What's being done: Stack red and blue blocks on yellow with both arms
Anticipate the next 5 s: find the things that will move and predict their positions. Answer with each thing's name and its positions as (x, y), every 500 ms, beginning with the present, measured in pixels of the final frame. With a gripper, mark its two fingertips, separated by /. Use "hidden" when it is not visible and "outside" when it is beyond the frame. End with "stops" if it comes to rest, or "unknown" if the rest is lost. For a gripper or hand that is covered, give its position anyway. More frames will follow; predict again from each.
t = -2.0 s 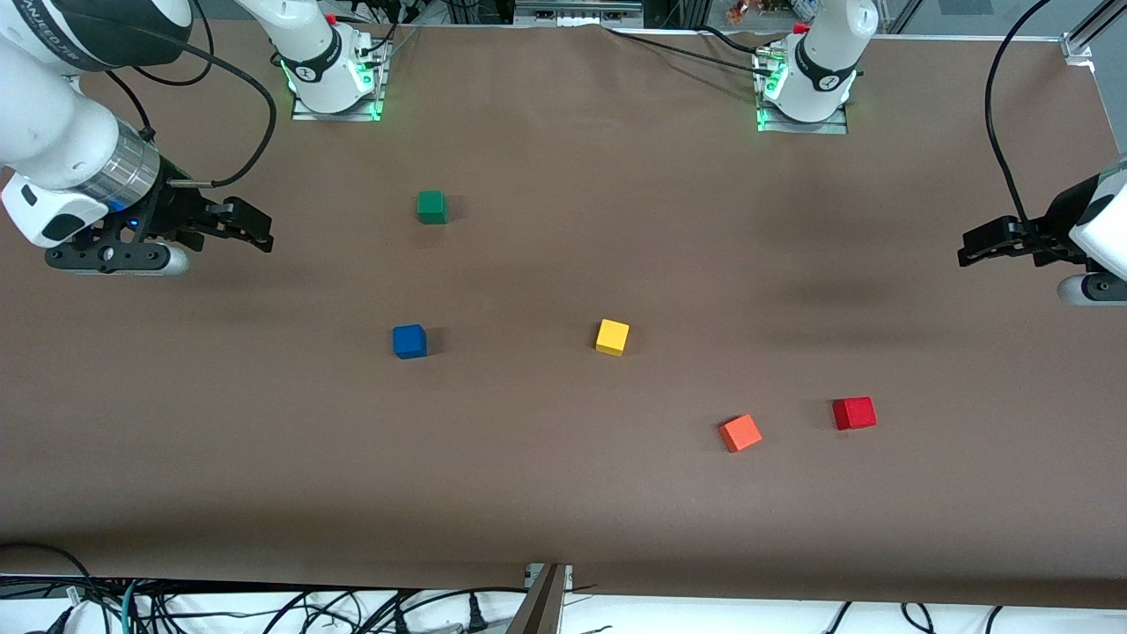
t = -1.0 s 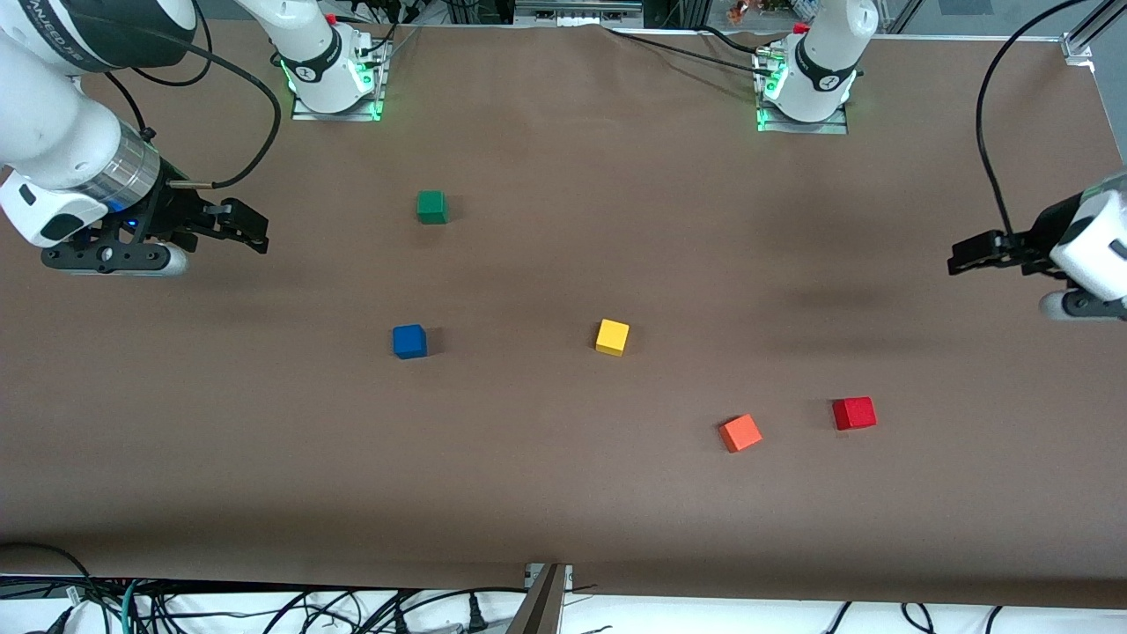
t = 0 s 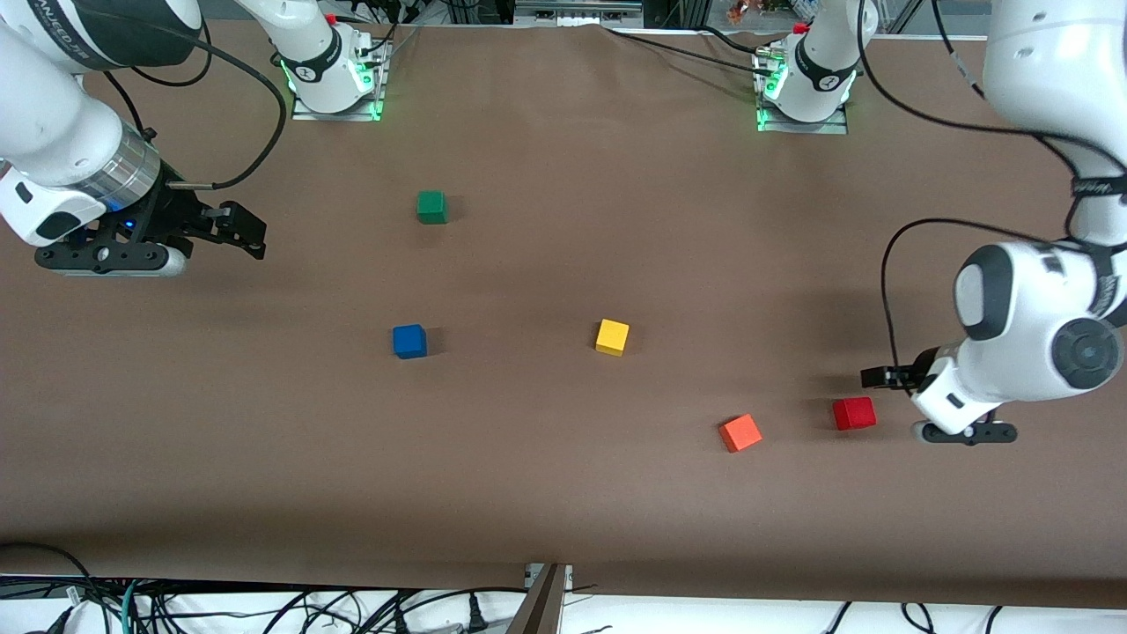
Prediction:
red block: (854, 412) (854, 412) (854, 412) (852, 416) (827, 419) (721, 382) (633, 339) (611, 325) stops
blue block: (409, 342) (409, 342) (409, 342) (409, 342) (410, 343) (388, 352) (388, 364) (400, 370) (409, 372) stops
robot's left gripper: (865, 383)/(918, 383) (841, 391)/(890, 390) (829, 400)/(876, 398) (833, 406)/(861, 405) (819, 415)/(848, 415) (707, 380)/(737, 379) (606, 323)/(636, 325) (579, 294)/(607, 300) (594, 304)/(621, 313) (604, 313)/(630, 321) (604, 313)/(631, 322)
robot's right gripper: (192, 253)/(259, 254) (224, 287)/(286, 288) (322, 340)/(374, 337) (383, 339)/(430, 336) (395, 333)/(428, 331) (377, 340)/(405, 338) (371, 351)/(402, 349) (389, 360)/(421, 360) (394, 358)/(426, 358) stops

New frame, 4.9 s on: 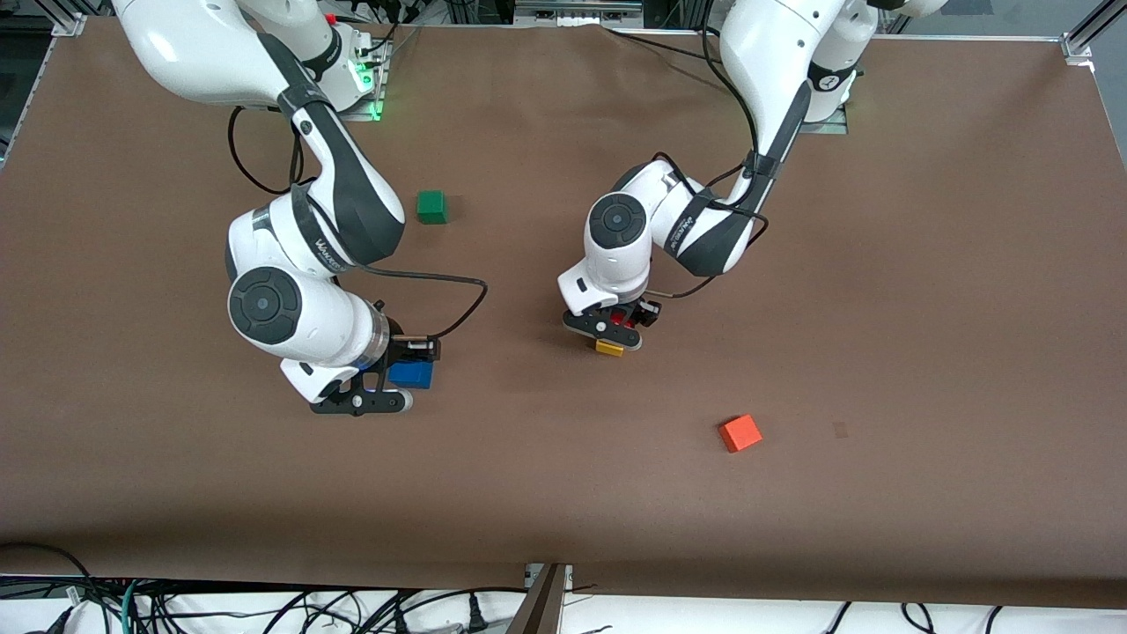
blue block: (410, 372) (415, 369) (420, 367) (422, 365) (467, 348) (544, 329) (593, 320) (607, 316) stops
robot's left gripper: (604, 313)/(631, 322) (603, 313)/(630, 322) (603, 313)/(629, 321) (589, 312)/(632, 326) (656, 351)/(713, 357) (837, 337)/(905, 335) (939, 312)/(1009, 311) (937, 302)/(1007, 301) (949, 261)/(1019, 260) stops
robot's right gripper: (397, 357)/(429, 357) (404, 354)/(435, 354) (407, 353)/(438, 353) (408, 352)/(440, 352) (449, 333)/(480, 336) (533, 312)/(562, 320) (591, 305)/(618, 314) (602, 303)/(629, 312) stops

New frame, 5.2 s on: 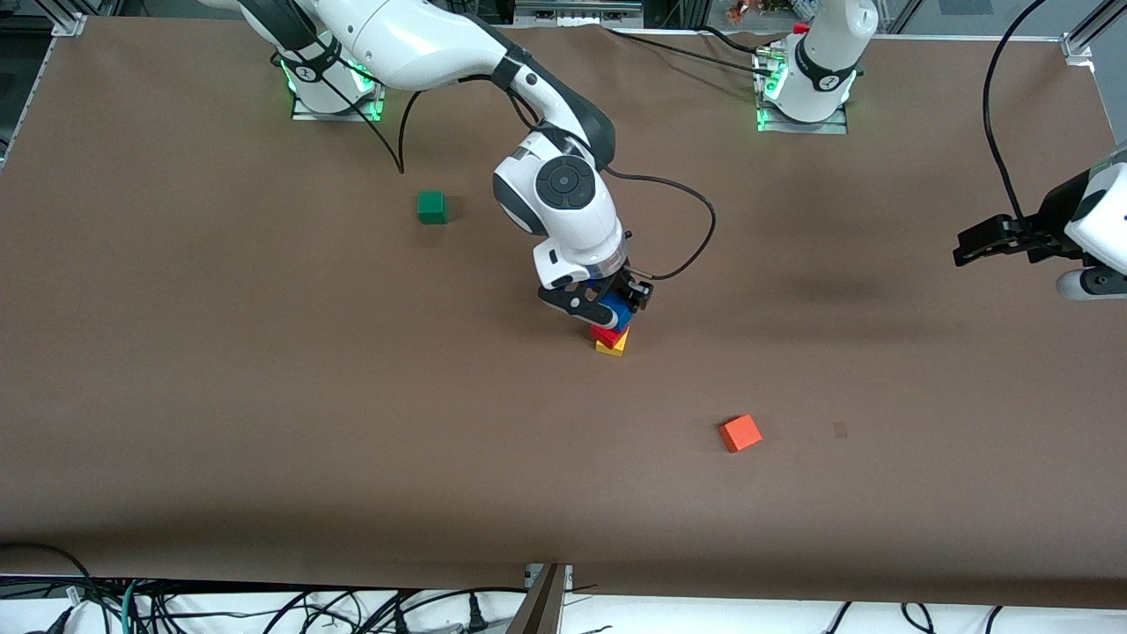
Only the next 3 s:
robot's right gripper: (607, 297)/(634, 308) (602, 296)/(637, 310) (595, 295)/(637, 312) (551, 280)/(601, 301) (386, 264)/(443, 283) (275, 239)/(335, 252) (207, 220)/(270, 227)

